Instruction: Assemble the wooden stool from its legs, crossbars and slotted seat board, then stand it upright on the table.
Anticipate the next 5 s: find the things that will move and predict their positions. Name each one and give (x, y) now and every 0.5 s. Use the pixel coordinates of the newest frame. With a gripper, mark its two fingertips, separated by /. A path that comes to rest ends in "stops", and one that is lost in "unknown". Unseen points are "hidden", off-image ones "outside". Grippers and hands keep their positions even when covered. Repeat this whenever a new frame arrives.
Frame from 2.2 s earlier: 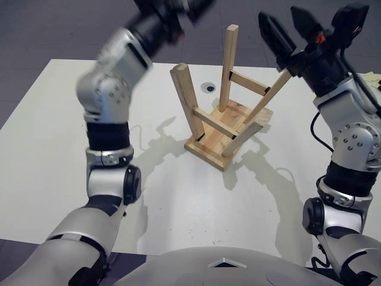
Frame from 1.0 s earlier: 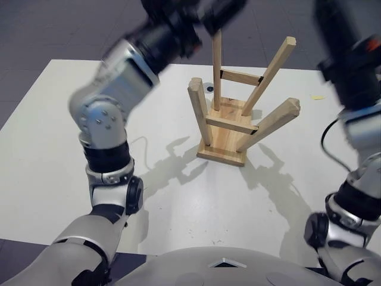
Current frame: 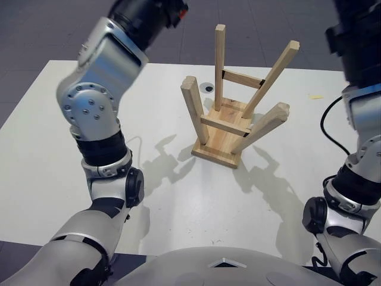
wooden stool: (231, 107) (240, 112) (246, 116) (251, 120) (259, 120) (275, 106) (284, 101) (286, 102) (282, 102) (253, 107) (236, 107)
left gripper: outside (217, 45)/(252, 61) (206, 48)/(232, 58) (196, 51)/(213, 54) (188, 56)/(198, 53) (192, 65)/(202, 63) (195, 71)/(204, 69) (196, 73)/(205, 71) (197, 76)/(206, 74) (187, 69)/(197, 67) (172, 61)/(182, 59)
right gripper: outside (260, 77)/(279, 83) (269, 96)/(269, 94) (278, 114)/(259, 105) (284, 125)/(255, 109) (276, 102)/(273, 84) (299, 92)/(302, 84) (323, 97)/(325, 100) (280, 122)/(292, 112) (254, 131)/(261, 117) (247, 118)/(250, 104)

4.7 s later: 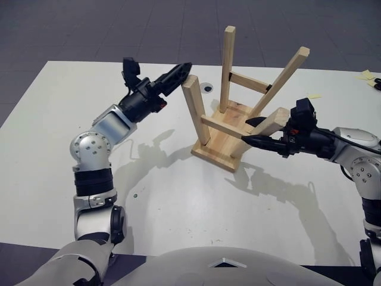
wooden stool: (236, 111) (236, 104) (236, 104) (236, 104) (236, 104) (229, 101) (222, 99) (220, 98) (210, 97) (201, 101) (198, 99)
left gripper: (181, 64)/(192, 63) (166, 58)/(176, 57) (163, 74)/(184, 75) (160, 89)/(192, 94) (168, 103)/(198, 109) (169, 96)/(195, 103) (170, 89)/(193, 98) (184, 17)/(206, 20) (118, 0)/(156, 0) (127, 24)/(157, 21) (96, 9)/(131, 8)
right gripper: (241, 138)/(245, 122) (251, 105)/(254, 92) (262, 110)/(277, 105) (273, 115)/(301, 119) (285, 117)/(326, 120) (285, 116)/(326, 119) (285, 115)/(327, 117) (264, 101)/(302, 98) (248, 80)/(280, 74) (215, 139)/(233, 114) (202, 157)/(216, 130)

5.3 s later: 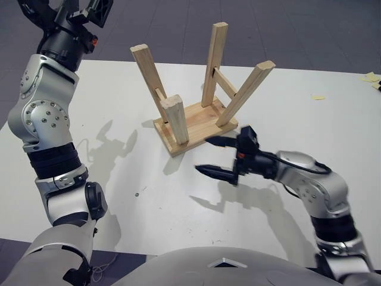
wooden stool: (196, 97) (193, 96) (191, 96) (186, 96) (181, 98) (181, 98) (181, 98) (182, 99) (183, 100) (185, 103) (191, 115)
left gripper: (77, 0)/(116, 0) (83, 1)/(119, 0) (88, 2)/(122, 0) (93, 6)/(126, 3) (98, 11)/(132, 7) (45, 33)/(68, 34) (143, 113)/(154, 128) (155, 122)/(166, 137) (157, 126)/(165, 137) (160, 128)/(164, 135) (165, 128)/(169, 131)
right gripper: (195, 167)/(205, 139) (207, 142)/(221, 119) (219, 116)/(238, 98) (222, 124)/(237, 105) (218, 153)/(223, 130) (221, 141)/(234, 125) (211, 139)/(221, 122) (205, 140)/(215, 126) (206, 140)/(213, 129) (211, 140)/(216, 134) (231, 137)/(236, 136)

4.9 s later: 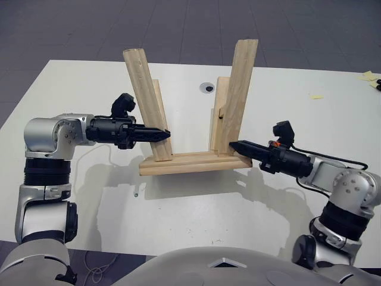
wooden stool: (193, 116) (183, 115) (183, 115) (185, 114) (181, 111) (183, 111) (202, 97) (211, 70) (208, 70) stops
left gripper: (167, 131)/(171, 135) (156, 114)/(160, 115) (123, 92)/(131, 108) (142, 132)/(155, 149) (152, 135)/(162, 149) (157, 138)/(161, 146) (167, 106)/(171, 104) (175, 64)/(182, 56) (173, 62)/(184, 51) (167, 84)/(183, 69) (144, 99)/(160, 101)
right gripper: (229, 144)/(235, 143) (238, 108)/(240, 108) (245, 130)/(258, 111) (234, 144)/(243, 119) (220, 139)/(226, 126) (221, 141)/(226, 133) (251, 94)/(254, 97) (280, 47)/(274, 62) (293, 14)/(279, 43) (308, 0)/(294, 33) (309, 14)/(307, 36)

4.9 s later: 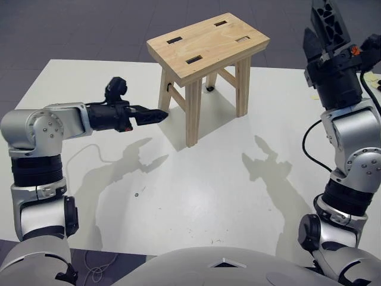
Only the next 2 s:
left gripper: (156, 111)/(168, 114) (98, 53)/(126, 46) (97, 50)/(127, 43) (96, 46)/(129, 39) (95, 44)/(130, 37)
right gripper: (318, 0)/(307, 28) (273, 69)/(309, 68) (270, 78)/(303, 75) (267, 87)/(297, 83) (265, 94)/(293, 89)

